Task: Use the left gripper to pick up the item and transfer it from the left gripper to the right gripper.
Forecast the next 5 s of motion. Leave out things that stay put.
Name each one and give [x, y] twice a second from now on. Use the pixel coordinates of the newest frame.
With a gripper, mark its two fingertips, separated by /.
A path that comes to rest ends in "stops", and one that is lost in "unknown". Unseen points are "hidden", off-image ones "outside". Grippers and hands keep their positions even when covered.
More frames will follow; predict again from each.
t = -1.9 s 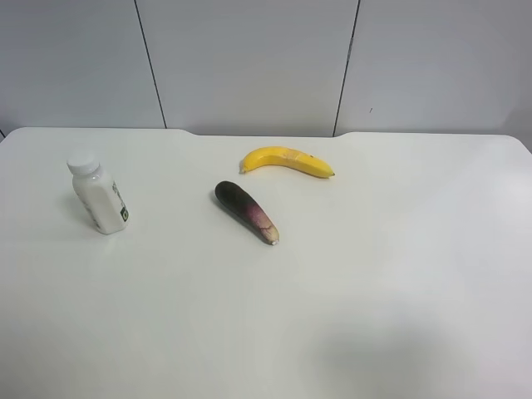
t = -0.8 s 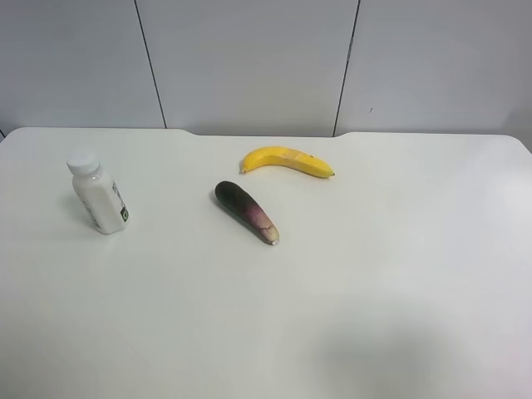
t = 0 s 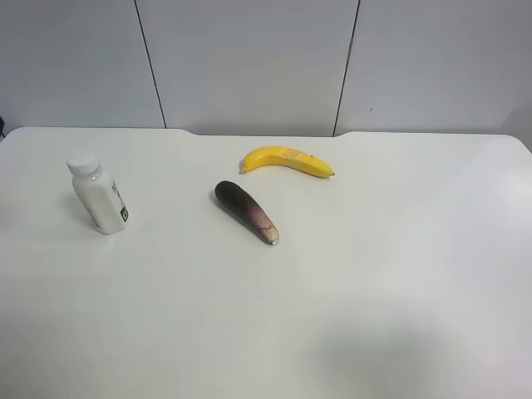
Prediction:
white plastic bottle: [99, 195] [99, 195] [99, 195] [99, 195] [98, 195] [98, 189] [136, 162] [183, 160] [233, 168] [273, 178] [285, 176]
left gripper: outside [33, 164]/[111, 151] [47, 174]/[121, 162] [62, 190]/[128, 180] [67, 194]/[118, 188] [70, 188]/[114, 183] [109, 167]/[149, 150] [155, 165]/[192, 143] [201, 172]/[240, 150] [239, 183]/[281, 159] [249, 181]/[291, 155]

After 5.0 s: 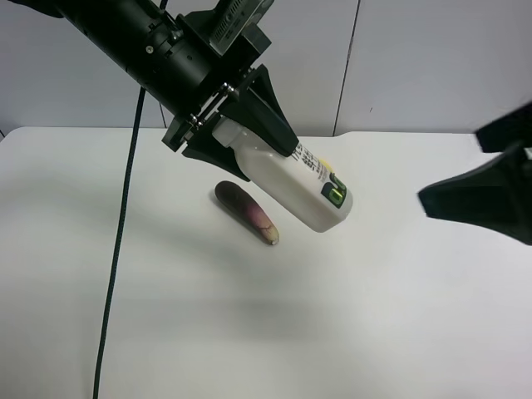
white plastic bottle: [285, 176] [284, 177] [287, 178] [292, 177] [293, 175] [293, 173] [293, 171] [293, 171] [293, 168] [292, 166] [344, 151]
left gripper: [249, 181]/[291, 155] [248, 184]/[289, 159] [250, 182]/[290, 158] [254, 179]/[294, 154] [252, 178]/[299, 149] [247, 179]/[303, 143] [152, 118]/[209, 87] [35, 41]/[90, 19] outside outside outside
right gripper: [421, 204]/[478, 140] [295, 227]/[333, 152] [276, 244]/[313, 158] [277, 219]/[312, 160] [278, 215]/[312, 161] [279, 216]/[312, 161] [280, 216]/[313, 162] [280, 217]/[313, 162] [279, 215]/[313, 160] [278, 212]/[312, 158] [323, 186]/[354, 142]

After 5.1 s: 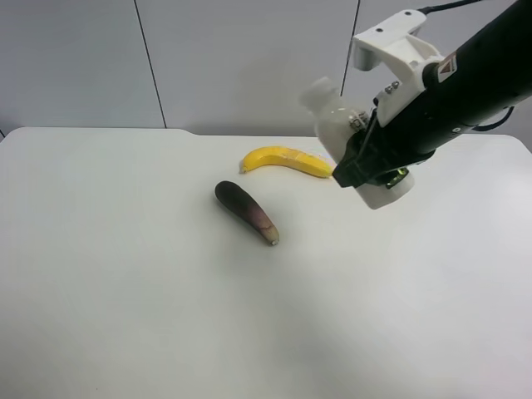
white plastic bottle: [359, 146] [374, 194] [368, 215] [362, 235] [353, 247] [342, 254] stops
right gripper: [337, 179]/[367, 138] [353, 217]/[372, 183] [352, 227]/[372, 200] [350, 237]/[373, 218] [393, 247]/[420, 218] [459, 258]/[493, 211] [524, 306]/[530, 264] outside outside outside outside

